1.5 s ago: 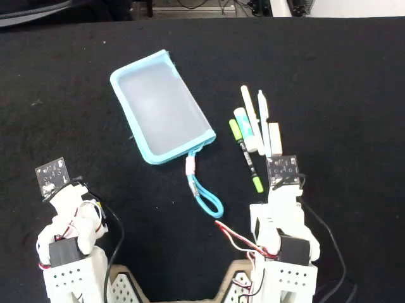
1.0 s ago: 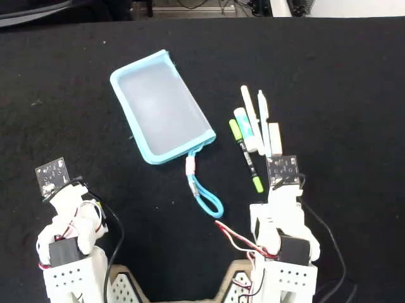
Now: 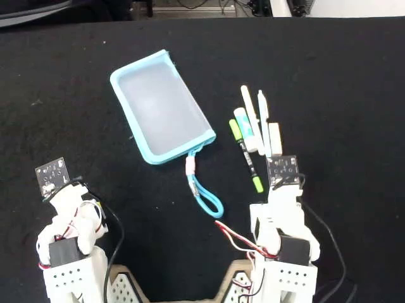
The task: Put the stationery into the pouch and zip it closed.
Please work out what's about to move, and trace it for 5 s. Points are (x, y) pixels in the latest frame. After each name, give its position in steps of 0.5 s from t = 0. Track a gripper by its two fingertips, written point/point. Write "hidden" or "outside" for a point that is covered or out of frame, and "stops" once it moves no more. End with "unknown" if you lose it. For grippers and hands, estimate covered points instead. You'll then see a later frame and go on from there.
left gripper: (71, 211)/(97, 203) (71, 211)/(97, 203) (71, 211)/(97, 203) (71, 211)/(97, 203) (71, 211)/(97, 203) (78, 199)/(105, 193) (87, 183)/(116, 180) (94, 170)/(121, 177) (66, 145)/(94, 146) (65, 149)/(93, 149) (74, 159)/(102, 160)

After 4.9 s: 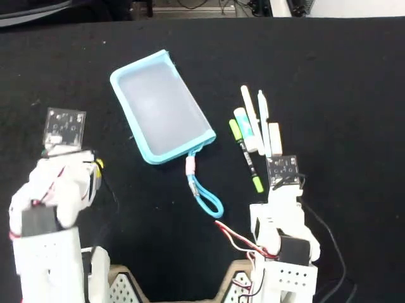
left gripper: (71, 159)/(99, 160) (85, 160)/(111, 160) (99, 161)/(124, 161) (106, 164)/(129, 165) (106, 168)/(130, 169) (106, 169)/(130, 170) (106, 169)/(130, 170) (106, 169)/(130, 170) (106, 169)/(130, 170) (101, 168)/(127, 169) (99, 167)/(127, 169)
right gripper: (273, 205)/(281, 205) (273, 205)/(281, 205) (273, 205)/(281, 205) (273, 205)/(281, 205) (273, 205)/(281, 205) (273, 205)/(281, 205) (273, 205)/(281, 205) (273, 205)/(281, 205) (273, 205)/(281, 205) (272, 204)/(281, 204) (268, 174)/(279, 173)

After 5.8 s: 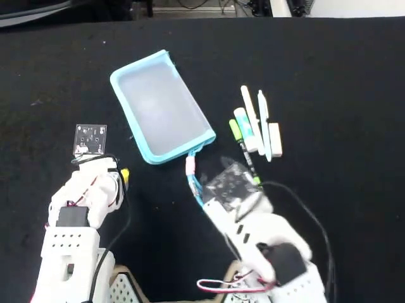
translucent pouch with blue trim: (163, 108) (163, 108) (163, 108) (163, 108) (163, 108) (163, 108) (163, 108) (163, 108) (163, 108) (165, 110) (175, 116)
right gripper: (203, 175)/(223, 158) (197, 201)/(217, 183) (198, 205)/(216, 188) (200, 206)/(214, 192) (202, 206)/(212, 196) (218, 199)/(224, 192) (243, 192)/(248, 185) (236, 185)/(244, 177) (213, 164)/(226, 152) (213, 154)/(223, 145) (223, 157)/(228, 152)

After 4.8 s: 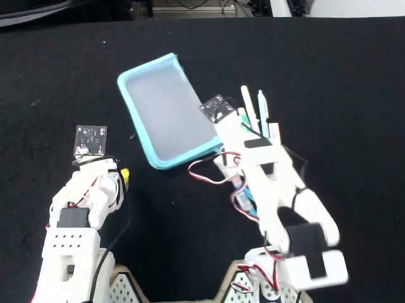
translucent pouch with blue trim: (170, 112) (182, 122) (182, 122) (182, 122) (175, 117) (159, 119) (161, 124) (165, 126) (156, 112) (167, 125) (171, 131)
left gripper: (100, 168)/(127, 169) (100, 168)/(127, 169) (100, 168)/(127, 169) (100, 168)/(127, 169) (100, 168)/(127, 169) (91, 166)/(118, 166) (76, 161)/(104, 157) (111, 158)/(138, 162) (119, 165)/(146, 170) (120, 167)/(147, 171) (115, 166)/(142, 170)
right gripper: (220, 151)/(225, 146) (227, 166)/(233, 161) (222, 166)/(235, 155) (223, 164)/(230, 158) (212, 156)/(218, 150) (189, 157)/(193, 151) (188, 165)/(193, 159) (189, 169)/(194, 162) (173, 148)/(178, 141) (189, 173)/(194, 167) (202, 178)/(215, 167)

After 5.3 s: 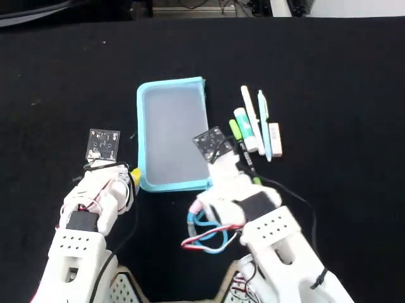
translucent pouch with blue trim: (174, 135) (174, 135) (174, 135) (174, 135) (176, 134) (179, 132) (179, 132) (179, 127) (172, 114) (167, 120) (157, 113)
left gripper: (112, 165)/(139, 169) (112, 165)/(139, 169) (112, 165)/(139, 169) (112, 165)/(139, 169) (112, 165)/(140, 168) (113, 165)/(140, 168) (113, 165)/(140, 168) (113, 164)/(140, 167) (123, 158)/(150, 162) (111, 152)/(138, 155) (115, 152)/(143, 156)
right gripper: (209, 181)/(228, 168) (199, 194)/(218, 183) (196, 194)/(214, 184) (194, 192)/(212, 182) (206, 185)/(219, 177) (221, 177)/(228, 172) (221, 175)/(228, 170) (226, 162)/(232, 157) (206, 146)/(211, 140) (194, 153)/(199, 147) (178, 142)/(183, 136)

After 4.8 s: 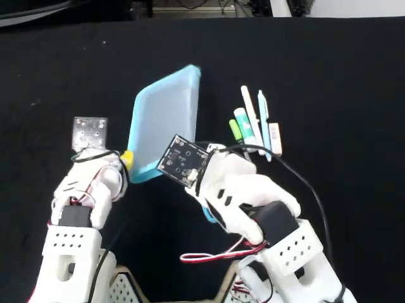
translucent pouch with blue trim: (164, 124) (149, 109) (140, 113) (133, 122) (127, 131) (124, 141) (129, 144) (135, 140) (133, 138) (130, 135) (128, 132)
left gripper: (103, 149)/(131, 151) (122, 157)/(149, 161) (116, 161)/(143, 164) (95, 163)/(123, 163) (80, 167)/(108, 166) (79, 175)/(106, 179) (85, 181)/(112, 187) (110, 178)/(137, 186) (126, 176)/(152, 183) (128, 175)/(155, 182) (130, 174)/(157, 180)
right gripper: (187, 157)/(191, 151) (165, 146)/(170, 140) (150, 167)/(154, 160) (141, 181)/(145, 175) (133, 195)/(137, 189) (134, 198)/(138, 192) (154, 189)/(158, 183) (167, 183)/(172, 177) stops

